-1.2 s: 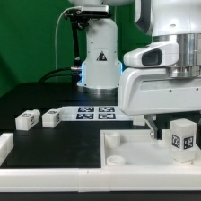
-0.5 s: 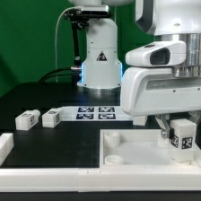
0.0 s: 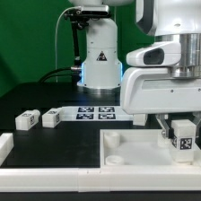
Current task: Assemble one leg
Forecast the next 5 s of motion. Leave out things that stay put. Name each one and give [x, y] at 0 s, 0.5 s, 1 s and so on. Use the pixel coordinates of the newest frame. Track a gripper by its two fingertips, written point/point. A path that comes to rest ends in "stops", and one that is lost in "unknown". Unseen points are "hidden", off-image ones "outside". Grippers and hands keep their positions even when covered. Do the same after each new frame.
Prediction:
gripper: [173, 138]/[190, 137] [177, 136]/[193, 139] [180, 136]/[193, 140] [166, 135]/outside [164, 137]/[199, 134] [168, 137]/[195, 134] [174, 136]/[191, 136] [174, 136]/[192, 138] [176, 135]/[188, 138] [166, 133]/[199, 140] [162, 136]/outside

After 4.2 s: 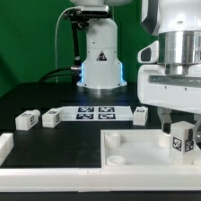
white table leg with tags: [182, 143] [183, 143] [183, 143] [183, 143] [180, 143] [181, 143] [181, 142] [181, 141] [181, 141] [181, 141] [177, 142]
white square tabletop: [150, 150] [150, 150] [150, 150] [150, 150] [146, 150] [148, 150] [149, 149] [149, 149] [149, 149] [149, 149] [145, 147]
gripper: [174, 134]/[190, 139] [166, 134]/outside [162, 136]/[199, 135] [163, 136]/[195, 134] [171, 136]/[187, 135] [175, 134]/[193, 136] [178, 133]/[191, 136] [171, 131]/[199, 137] [163, 134]/outside [161, 135]/[196, 134] [169, 135]/[187, 135]

